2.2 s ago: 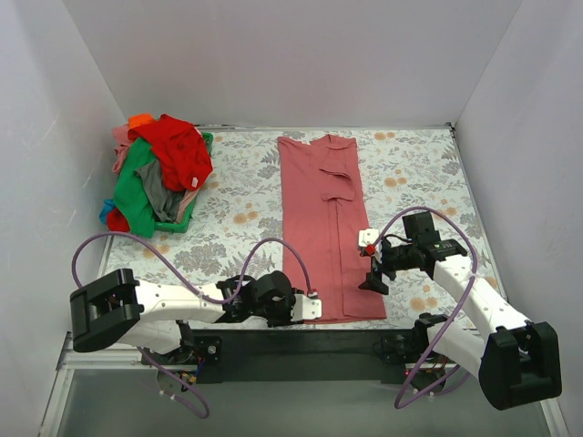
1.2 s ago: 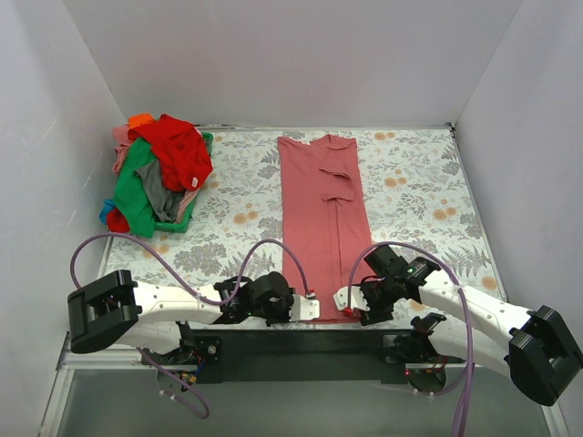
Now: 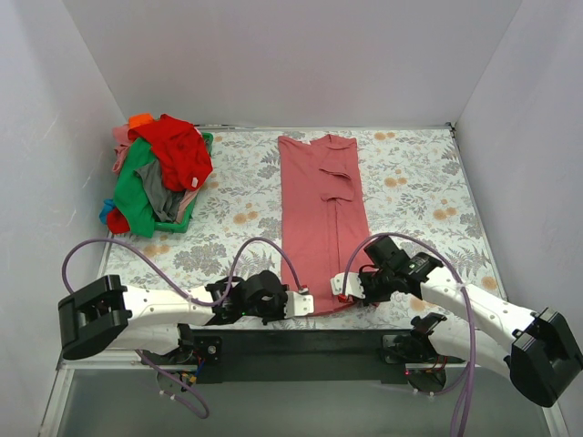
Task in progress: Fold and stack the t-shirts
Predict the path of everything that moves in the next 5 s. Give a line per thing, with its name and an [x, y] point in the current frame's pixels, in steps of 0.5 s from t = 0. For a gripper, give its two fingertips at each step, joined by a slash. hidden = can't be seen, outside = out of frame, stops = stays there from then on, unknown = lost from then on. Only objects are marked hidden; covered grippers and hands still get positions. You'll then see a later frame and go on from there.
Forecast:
dusty pink t-shirt: [325, 225] [325, 219] [325, 213] [325, 208] [326, 205] [326, 201] [326, 197] [325, 193] stops
robot's left gripper: [290, 308]/[290, 311] [290, 297]/[290, 300] [291, 285]/[291, 287] [294, 268]/[295, 271] [297, 256]/[298, 258] [297, 235]/[298, 237] [296, 213]/[297, 215] [294, 204]/[295, 206] [293, 200]/[294, 202] [281, 179]/[295, 190] [275, 179]/[293, 199]
robot's right gripper: [362, 296]/[362, 296] [362, 278]/[362, 278] [361, 267]/[361, 267] [362, 247]/[362, 247] [366, 234]/[366, 234] [361, 215]/[361, 215] [354, 190]/[354, 190] [352, 186]/[352, 186] [352, 187]/[352, 187] [351, 175]/[361, 162] [365, 181]/[377, 171]

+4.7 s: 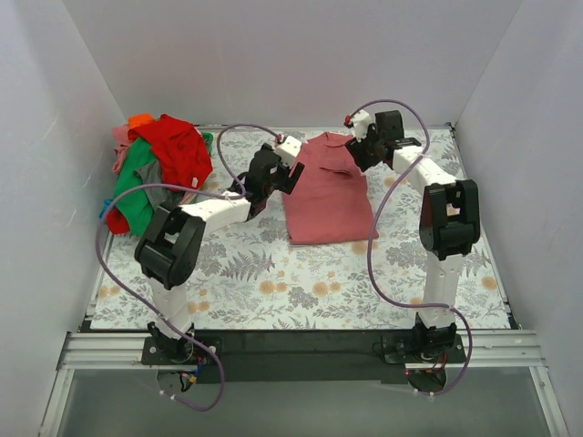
dusty pink t-shirt: [324, 191] [324, 191] [324, 191] [324, 191] [324, 191] [324, 191] [324, 191] [325, 196] [326, 208] [327, 215] [328, 217]
robot's left gripper: [273, 163]/[294, 175] [279, 219]/[290, 243] [283, 240]/[295, 261] [287, 243]/[298, 255] [293, 243]/[301, 248] [286, 240]/[295, 245] [289, 239]/[297, 243] [293, 247]/[294, 247] [288, 264]/[290, 264] [278, 269]/[284, 270] [283, 255]/[293, 272]
robot's right gripper: [357, 163]/[370, 152] [365, 211]/[375, 203] [365, 232]/[373, 228] [366, 232]/[373, 229] [370, 231]/[376, 228] [370, 231]/[376, 228] [371, 231]/[375, 229] [374, 234]/[374, 234] [377, 253]/[377, 253] [383, 259]/[385, 258] [387, 259]/[392, 243]

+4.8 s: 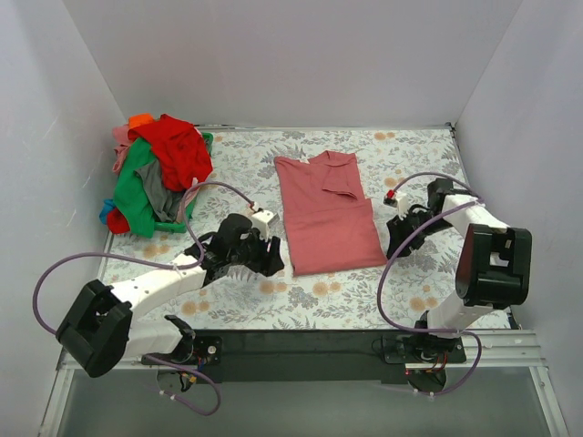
dusty pink t-shirt: [328, 217] [328, 217] [328, 217] [328, 217] [328, 217] [328, 217] [327, 216] [326, 221] [324, 224] [324, 215] [323, 205]
robot's left gripper: [272, 259]/[284, 266] [292, 270]/[296, 292] [300, 262]/[303, 283] [301, 252]/[305, 272] [300, 264]/[303, 283] [302, 264]/[305, 278] [302, 262]/[304, 270] [302, 265]/[303, 269] [300, 291]/[300, 294] [300, 266]/[300, 269] [292, 209]/[293, 212]
robot's right gripper: [387, 257]/[394, 249] [382, 269]/[379, 240] [374, 267]/[370, 242] [374, 267]/[370, 242] [374, 268]/[371, 243] [378, 270]/[374, 249] [376, 268]/[374, 258] [374, 260]/[374, 260] [379, 278]/[379, 278] [372, 228]/[372, 228] [356, 176]/[356, 176]

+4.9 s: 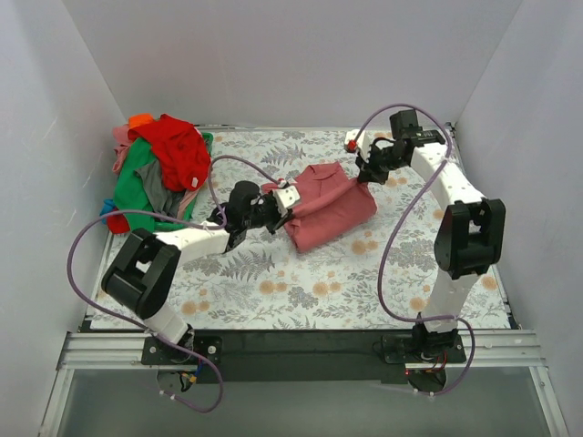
dusty pink t-shirt: [323, 206] [319, 199] [314, 195] [309, 193] [307, 191] [307, 191] [307, 192] [362, 181] [391, 179] [413, 178] [418, 178]
robot's left gripper: [294, 214]/[295, 217] [279, 184]/[281, 186] [271, 181]/[273, 183] [266, 181]/[268, 183] [228, 156]/[256, 160] [231, 184]/[259, 189] [226, 210]/[253, 215] [222, 217]/[249, 222] [224, 223]/[250, 229] stops
robot's right gripper: [358, 180]/[358, 180] [345, 157]/[345, 157] [336, 155]/[336, 155] [331, 157]/[331, 157] [334, 144]/[353, 138] [338, 174]/[351, 172] [338, 190]/[338, 190] [389, 184]/[389, 184] [424, 187]/[424, 187] [446, 183]/[446, 183] [444, 186]/[459, 184]

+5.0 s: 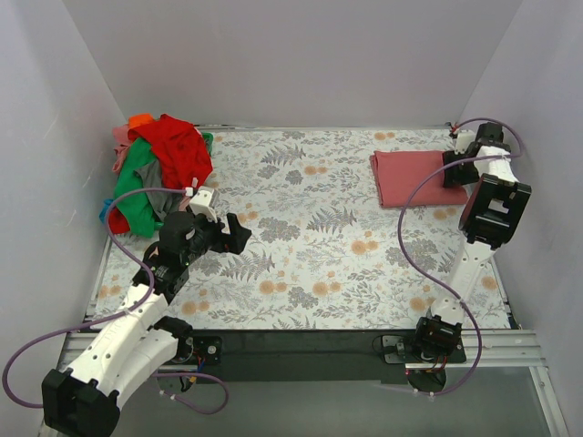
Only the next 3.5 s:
robot's left gripper: [225, 224]/[251, 231] [224, 224]/[251, 231] [225, 225]/[251, 232] [225, 226]/[252, 233] [225, 225]/[252, 233] [224, 225]/[251, 231] [209, 206]/[239, 204] [199, 196]/[231, 193]
robot's right gripper: [444, 186]/[460, 184] [449, 183]/[469, 178] [463, 174]/[480, 170] [465, 176]/[481, 171] [466, 182]/[481, 178] [423, 170]/[443, 162] [400, 174]/[430, 158] [428, 181]/[464, 180]

